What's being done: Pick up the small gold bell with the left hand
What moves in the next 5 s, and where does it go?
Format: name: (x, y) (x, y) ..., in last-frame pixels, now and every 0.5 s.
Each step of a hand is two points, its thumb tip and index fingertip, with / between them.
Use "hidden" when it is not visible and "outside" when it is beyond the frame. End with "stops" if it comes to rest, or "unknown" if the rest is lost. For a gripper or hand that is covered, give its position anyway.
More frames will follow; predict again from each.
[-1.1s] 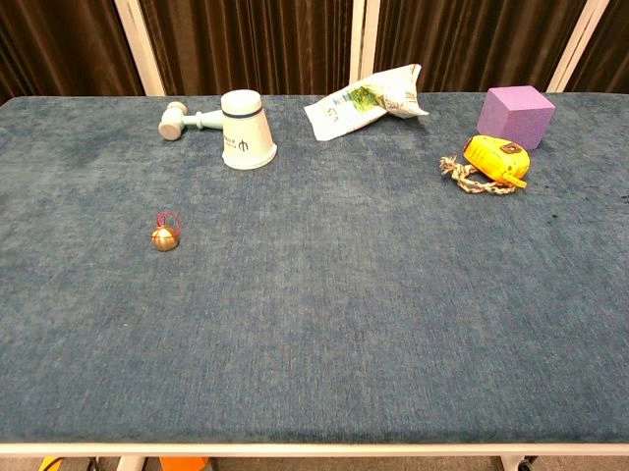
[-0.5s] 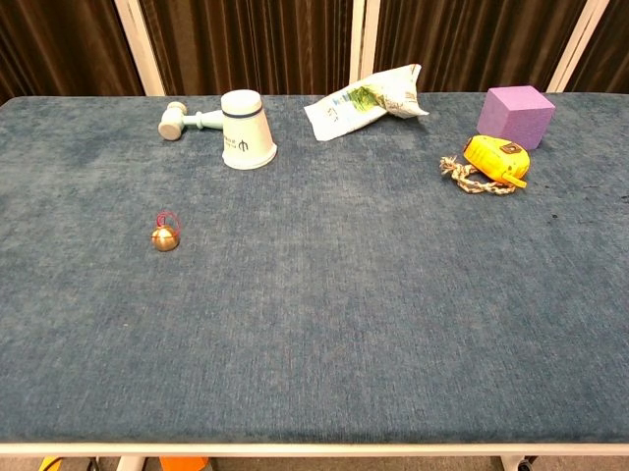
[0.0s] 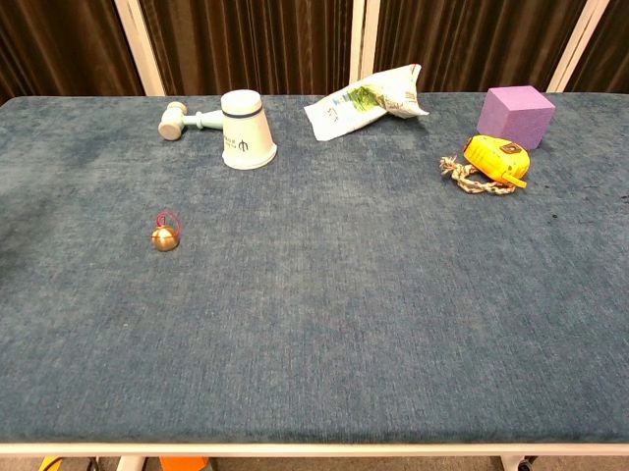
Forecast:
small gold bell with red loop: (165, 236) (165, 236) (165, 236) (165, 236) (165, 236) (165, 236) (165, 236) (165, 236) (165, 236) (165, 236) (143, 203)
left robot hand: outside (61, 227)/(115, 124) (118, 246)/(164, 167) (145, 249)/(176, 202) (153, 239)/(172, 213) (157, 232)/(168, 220) (159, 232)/(165, 222) (159, 232)/(163, 223) (160, 231)/(162, 223) (161, 230)/(162, 223) (138, 196)/(137, 189)

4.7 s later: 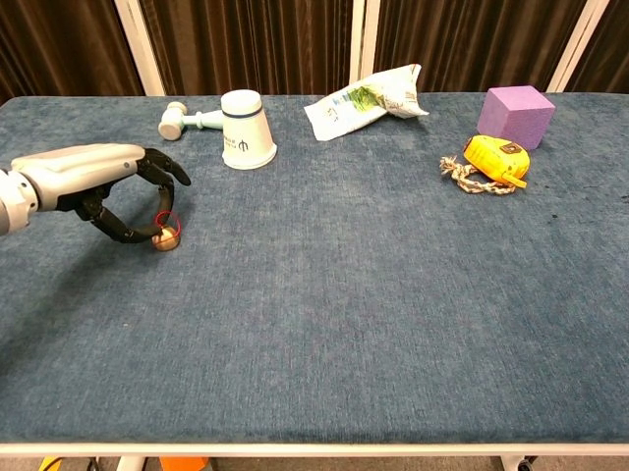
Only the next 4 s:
small gold bell with red loop: (165, 236) (129, 181) (120, 184) (113, 184) (121, 175) (114, 174) (106, 187) (108, 195) (107, 203)
left robot hand: (161, 230)/(162, 223) (123, 174)/(121, 166) (114, 175)/(113, 169) (107, 174)/(106, 169) (114, 164)/(112, 158) (108, 165)/(105, 159) (100, 180)/(98, 175) (103, 189)/(101, 183) (103, 193)/(103, 187)

